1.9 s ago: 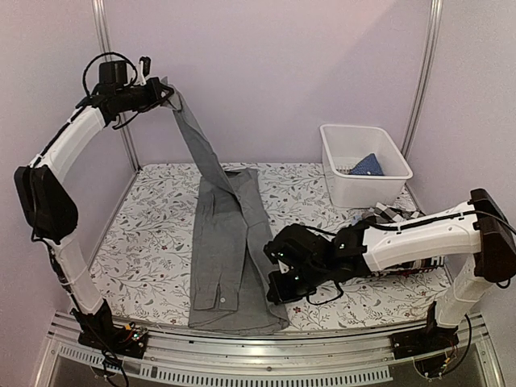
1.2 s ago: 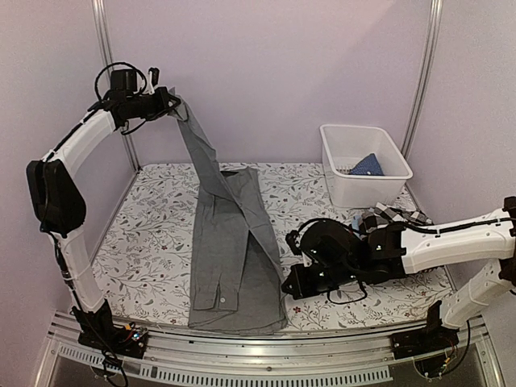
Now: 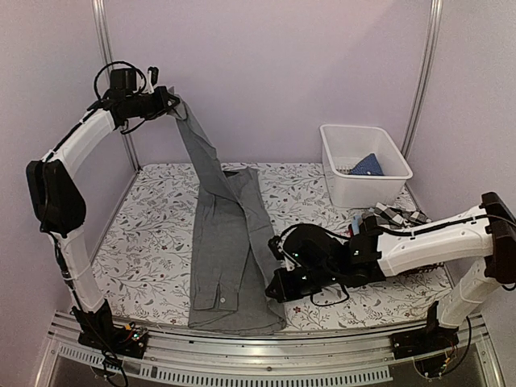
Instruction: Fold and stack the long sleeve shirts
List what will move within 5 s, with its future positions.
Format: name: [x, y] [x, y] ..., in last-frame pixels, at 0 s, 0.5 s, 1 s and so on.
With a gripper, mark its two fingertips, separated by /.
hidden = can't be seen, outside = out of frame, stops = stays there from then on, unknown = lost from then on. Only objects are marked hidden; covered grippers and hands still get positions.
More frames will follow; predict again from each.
grey long sleeve shirt: [229, 240] [228, 239] [229, 240] [232, 250] [233, 253] [234, 256] [232, 255] [228, 250] [226, 247] stops
robot's left gripper: [178, 102]/[178, 101] [176, 98]/[177, 98] [186, 102]/[187, 102] [200, 134]/[200, 134] [207, 158]/[207, 158] [238, 215]/[238, 215] [223, 182]/[223, 182] [184, 172]/[185, 173] [132, 192]/[132, 192] [134, 192]/[134, 192] [121, 204]/[121, 204]
robot's right gripper: [267, 295]/[267, 295] [247, 311]/[247, 311] [238, 294]/[248, 293] [268, 216]/[279, 219] [257, 173]/[264, 176] [256, 190]/[261, 192] [256, 171]/[264, 173] [257, 169]/[265, 172] [236, 183]/[243, 185] [229, 194]/[235, 196] [227, 197]/[233, 199]

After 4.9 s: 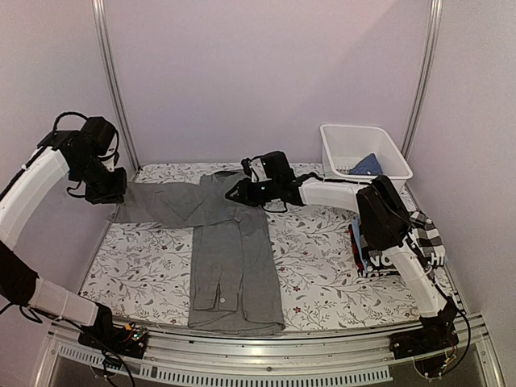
grey long sleeve shirt: [223, 248] [223, 249] [230, 252] [234, 257] stops
robot's left gripper: [121, 201]/[121, 201] [124, 203]/[124, 203] [171, 174]/[172, 174] [236, 223]/[239, 223] [249, 249]/[264, 257] [195, 221]/[210, 220] [194, 225]/[207, 219] [201, 225]/[206, 223] [203, 225]/[203, 225] [202, 223]/[202, 223] [202, 221]/[203, 221]
robot's right gripper: [227, 196]/[233, 198] [228, 208]/[233, 210] [230, 217]/[235, 218] [260, 199]/[267, 201] [274, 219]/[284, 221] [272, 252]/[283, 251] [278, 258]/[288, 257] [278, 265]/[284, 265] [273, 273]/[273, 273] [267, 281]/[268, 281] [260, 278]/[260, 278]

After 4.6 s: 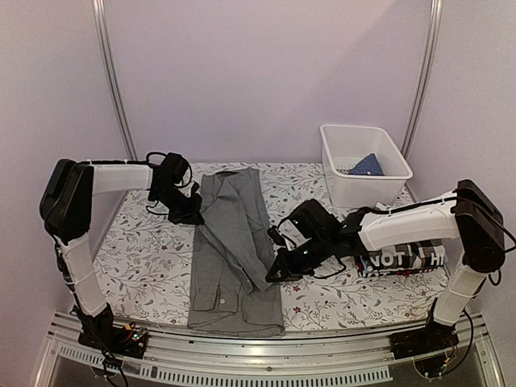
robot's left gripper: [202, 223]/[202, 223] [201, 223]/[203, 222] [197, 224]/[206, 222] [192, 219]/[202, 216] [191, 220]/[202, 218] [191, 220]/[201, 217] [190, 220]/[200, 217] [190, 220]/[200, 217] [191, 220]/[200, 217] [202, 207]/[207, 205] [223, 200]/[225, 199]
robot's right gripper: [267, 282]/[267, 282] [261, 279]/[261, 279] [263, 290]/[274, 289] [247, 280]/[260, 277] [245, 297]/[253, 294] [246, 299]/[254, 295] [251, 296]/[253, 295] [243, 298]/[243, 298] [230, 308]/[238, 304] [247, 224]/[257, 225] [237, 208]/[245, 210]

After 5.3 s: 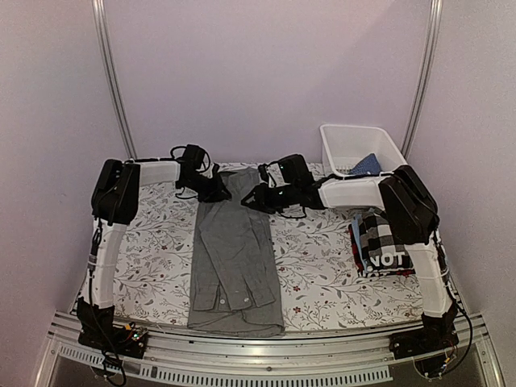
grey long sleeve shirt: [234, 257] [234, 257] [234, 257] [234, 257] [234, 257] [232, 258] [232, 264] [231, 270] [230, 272] [230, 267] [230, 264]
robot's left gripper: [227, 198]/[230, 196] [228, 192]/[233, 189] [221, 175]/[226, 171] [216, 208]/[221, 205] [213, 215]/[217, 212] [209, 217]/[213, 214] [200, 230]/[205, 227] [202, 199]/[207, 196] [214, 198]/[217, 196] [213, 192]/[220, 189] [205, 179]/[212, 174]
robot's right gripper: [240, 204]/[247, 207] [240, 218]/[247, 221] [237, 191]/[240, 193] [250, 189]/[252, 190] [254, 187]/[256, 188] [253, 184]/[257, 188] [227, 181]/[233, 182] [214, 256]/[220, 255] [214, 263]/[220, 262] [217, 273]/[223, 272] [215, 262]/[223, 261]

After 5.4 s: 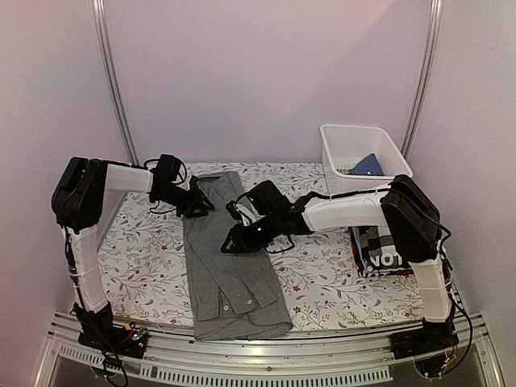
grey long sleeve shirt: [230, 264] [225, 250] [219, 237] [219, 237] [219, 237] [219, 237] [220, 239] [220, 241] [223, 246] [220, 225] [221, 214]
robot's left gripper: [207, 213]/[213, 208] [206, 204]/[211, 199] [203, 186]/[212, 180] [183, 228]/[194, 222] [175, 268]/[184, 262] [181, 276]/[189, 271] [182, 282]/[188, 278] [188, 285]/[189, 284] [186, 291]/[186, 291] [185, 264]/[185, 264] [190, 235]/[190, 235]
robot's right gripper: [222, 251]/[230, 251] [230, 255]/[238, 255] [246, 250]/[256, 250] [258, 265]/[268, 264] [259, 266]/[270, 266] [260, 268]/[271, 270] [252, 267]/[262, 269] [251, 270]/[257, 271] [259, 281]/[259, 281] [246, 245]/[246, 245] [246, 225]/[246, 225]

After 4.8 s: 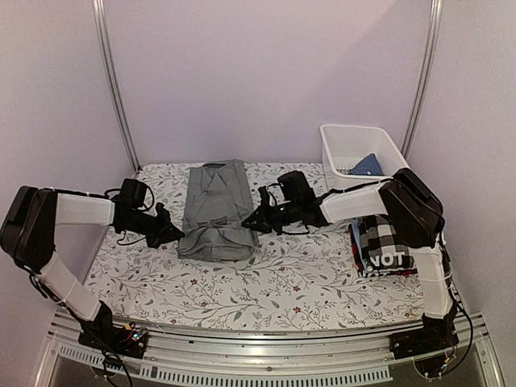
grey long sleeve shirt: [218, 213] [226, 216] [229, 221] stops
robot's left gripper: [183, 236]/[183, 236] [198, 237]/[198, 237] [192, 259]/[192, 259] [195, 243]/[195, 243] [192, 243]/[195, 241] [180, 235]/[194, 225] [185, 260]/[195, 253] [187, 259]/[196, 254] [194, 245]/[194, 245] [188, 225]/[192, 223] [178, 205]/[191, 194]
robot's right gripper: [244, 225]/[244, 225] [253, 235]/[253, 235] [263, 262]/[263, 262] [261, 240]/[262, 240] [254, 233]/[260, 236] [257, 225]/[272, 229] [260, 262]/[274, 259] [260, 263]/[271, 261] [258, 249]/[258, 248] [251, 210]/[257, 210] [255, 206]/[273, 205]

